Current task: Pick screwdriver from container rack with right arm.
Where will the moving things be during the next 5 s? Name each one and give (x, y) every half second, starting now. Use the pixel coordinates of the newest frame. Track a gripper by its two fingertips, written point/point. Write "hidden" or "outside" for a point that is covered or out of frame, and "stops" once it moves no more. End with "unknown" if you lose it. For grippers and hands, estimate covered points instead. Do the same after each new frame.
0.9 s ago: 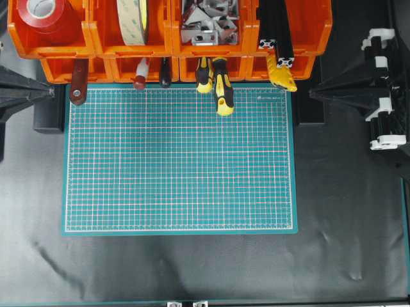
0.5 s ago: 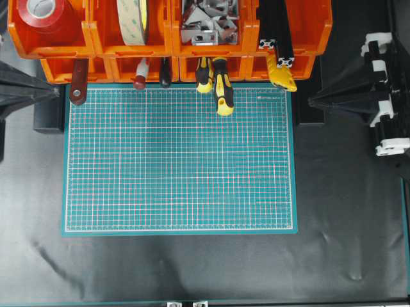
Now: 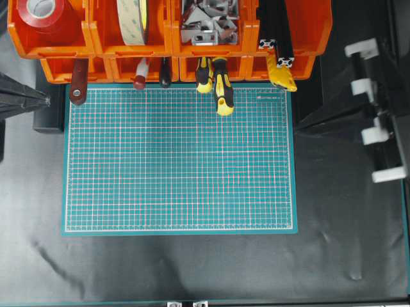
large yellow and black screwdriver: (221, 67) (221, 67) (221, 67) (221, 67) (221, 67) (220, 67) (221, 67) (222, 67) (229, 73) (235, 97) (228, 151)
left gripper: (49, 98)/(49, 103) (48, 101)/(48, 105) (48, 102)/(48, 106) (49, 102)/(49, 107) (56, 104)/(56, 109) stops
right gripper: (297, 127)/(297, 131) (257, 135)/(257, 139) (247, 134)/(248, 143) (244, 131)/(245, 146) (236, 106)/(238, 132) (222, 87)/(221, 115) (222, 86)/(221, 113) (221, 84)/(220, 112) (226, 92)/(223, 119) (231, 118)/(229, 143) (241, 187)/(236, 195)

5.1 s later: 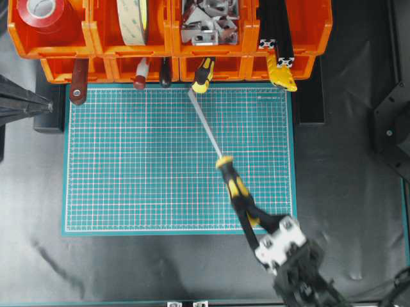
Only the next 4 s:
large yellow and black screwdriver: (226, 165) (205, 181) (186, 191) (177, 175) (171, 166) (182, 162) (199, 155) (201, 152) (204, 149)
left gripper: (53, 105)/(53, 109) (46, 103)/(46, 108) (41, 101)/(41, 106) (40, 100)/(40, 104) (39, 99)/(39, 104) (39, 100)/(39, 104) (38, 101)/(38, 105) (35, 101)/(35, 105) (32, 101)/(32, 106)
right gripper: (243, 205)/(238, 209) (226, 208)/(221, 213) (210, 207)/(204, 213) (198, 191)/(192, 197) (190, 183)/(183, 189) (188, 189)/(182, 195) (196, 189)/(192, 198) (218, 174)/(218, 193) (240, 158)/(243, 188)

